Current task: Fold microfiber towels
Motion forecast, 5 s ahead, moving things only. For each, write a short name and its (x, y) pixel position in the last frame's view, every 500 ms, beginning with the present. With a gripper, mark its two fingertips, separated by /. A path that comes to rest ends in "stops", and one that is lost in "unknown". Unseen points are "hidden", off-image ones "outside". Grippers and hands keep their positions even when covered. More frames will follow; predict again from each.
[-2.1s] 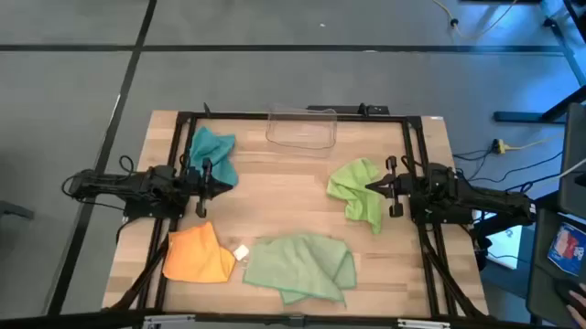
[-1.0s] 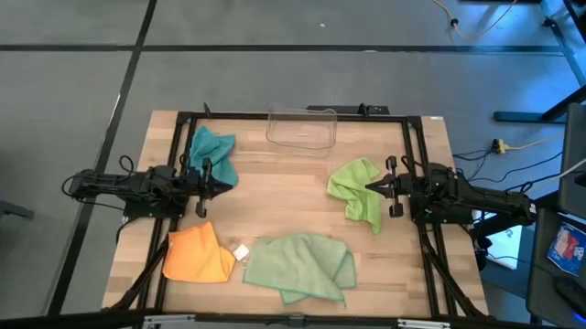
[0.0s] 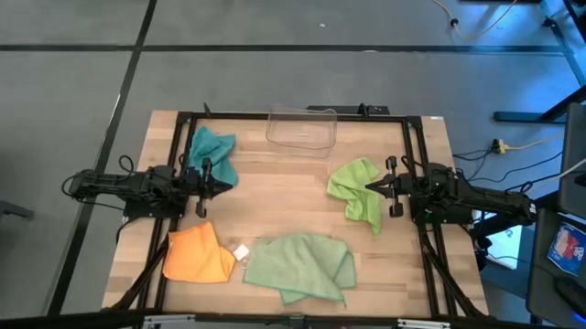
robot's left gripper: (233, 187)/(233, 187) (232, 185)/(232, 185) (231, 181)/(231, 181) (231, 180)/(231, 180) stops
robot's right gripper: (366, 187)/(366, 186) (366, 187)/(366, 186) (371, 165)/(372, 161) (377, 149)/(381, 139) (333, 159)/(336, 153) (322, 162)/(325, 156) (326, 160)/(330, 154) (345, 184)/(348, 177) (357, 205)/(361, 199) stops

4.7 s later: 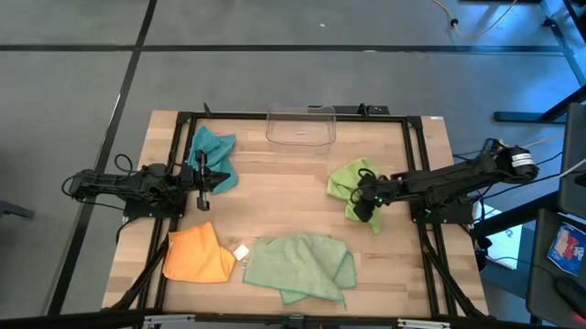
lime green towel: (357, 191) (357, 191) (344, 198) (317, 193) (291, 188) (273, 183) (287, 179) (284, 174) (291, 175) (290, 186) (297, 197)
robot's left gripper: (231, 176)/(231, 176) (231, 176)/(231, 176) (231, 176)/(231, 176) (227, 171)/(227, 174) (227, 165)/(227, 173) (242, 157)/(244, 165) (271, 165)/(272, 173) (276, 159)/(278, 167) (269, 152)/(272, 159) (275, 162)/(277, 169) (267, 152)/(270, 159)
robot's right gripper: (356, 204)/(360, 198) (355, 200)/(355, 200) (330, 182)/(330, 182) (315, 180)/(315, 180) (284, 166)/(284, 166) (281, 164)/(281, 164) (282, 155)/(282, 155) (284, 153)/(284, 153) (290, 154)/(290, 154) (290, 165)/(290, 165) (302, 179)/(302, 179)

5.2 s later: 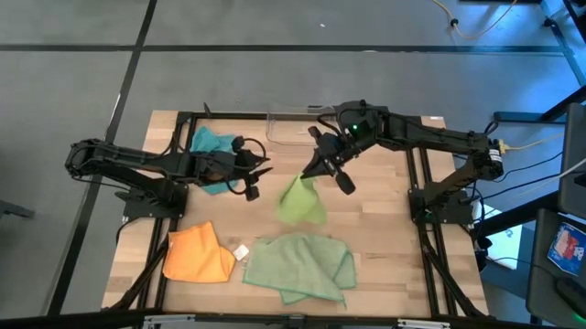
lime green towel: (301, 201) (299, 196) (297, 190) (295, 185) (295, 185) (296, 183) (302, 176) (305, 172) (305, 169) (306, 166) (303, 178)
robot's left gripper: (271, 160)/(273, 168) (273, 177)/(273, 185) (273, 183)/(275, 191) (274, 182)/(276, 190) (271, 182)/(273, 190) (271, 182)/(272, 183) (262, 158)/(262, 158) (263, 143)/(263, 143) (269, 130)/(269, 130) (272, 151)/(272, 151) (276, 177)/(276, 177)
robot's right gripper: (302, 178)/(302, 178) (299, 170)/(299, 170) (296, 163)/(296, 162) (296, 162)/(296, 162) (295, 161)/(295, 161) (298, 163)/(298, 163) (321, 167)/(321, 167) (330, 141)/(330, 141) (332, 131)/(332, 131) (329, 145)/(329, 145) (334, 173)/(334, 172)

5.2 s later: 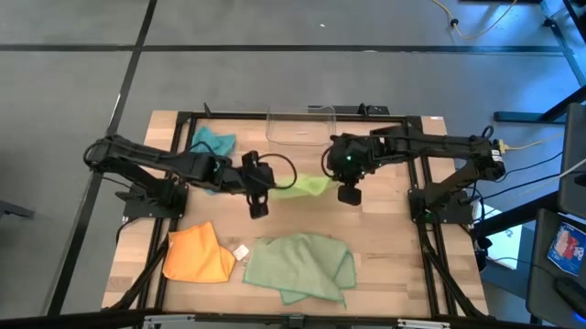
lime green towel: (302, 186) (305, 198) (304, 207) (305, 208) (305, 204) (305, 200) stops
robot's left gripper: (277, 187)/(277, 187) (276, 209)/(276, 209) (279, 231)/(279, 231) (280, 225)/(280, 225) (270, 199)/(270, 199) (266, 188)/(266, 188) (264, 181)/(264, 181) (262, 176)/(264, 181) (264, 189)/(265, 193) (273, 202)/(274, 206) (271, 213)/(272, 217)
robot's right gripper: (335, 181)/(335, 181) (342, 211)/(342, 211) (339, 227)/(339, 227) (334, 219)/(334, 219) (330, 192)/(330, 192) (326, 182)/(326, 182) (321, 178)/(322, 173) (335, 179)/(337, 171) (342, 214)/(345, 207) stops

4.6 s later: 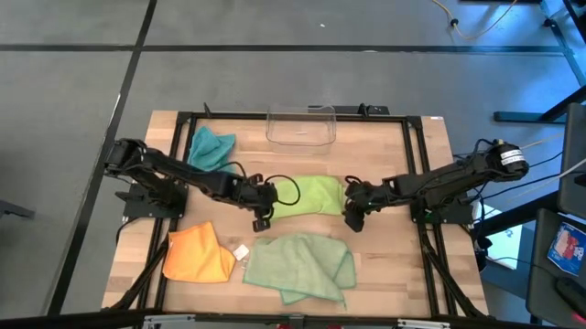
robot's right gripper: (342, 214)/(345, 208) (339, 215)/(342, 209) (337, 216)/(341, 210) (338, 215)/(339, 213) (348, 216)/(348, 216) (352, 228)/(352, 226) (350, 212)/(351, 209) (349, 206)/(351, 202) (349, 201)/(350, 198) (344, 192)/(350, 183) (340, 194)/(345, 187)

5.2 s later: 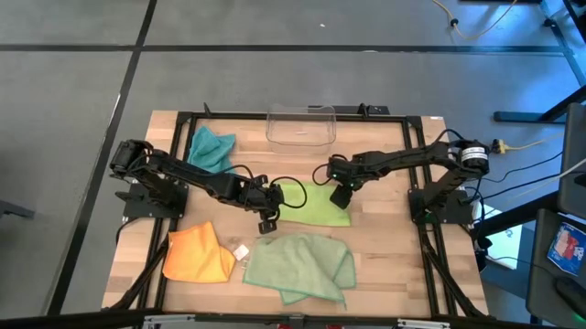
lime green towel: (308, 204) (308, 204) (315, 202) (319, 201) (322, 201) (331, 203) stops
robot's left gripper: (278, 205)/(279, 210) (279, 205)/(280, 209) (279, 205)/(280, 209) (279, 204)/(280, 209) (279, 204)/(280, 209) (279, 204)/(280, 209) (279, 204)/(280, 209) (279, 202)/(280, 206) (277, 201)/(278, 206) (269, 188)/(271, 193) (251, 175)/(253, 180)
robot's right gripper: (341, 193)/(345, 186) (344, 188)/(345, 187) (354, 186)/(355, 186) (358, 187)/(358, 187) (365, 190)/(365, 190) (375, 201)/(376, 200) (372, 202)/(377, 196) (329, 194)/(333, 189) (327, 188)/(330, 183) (322, 185)/(325, 179) (309, 187)/(311, 182)

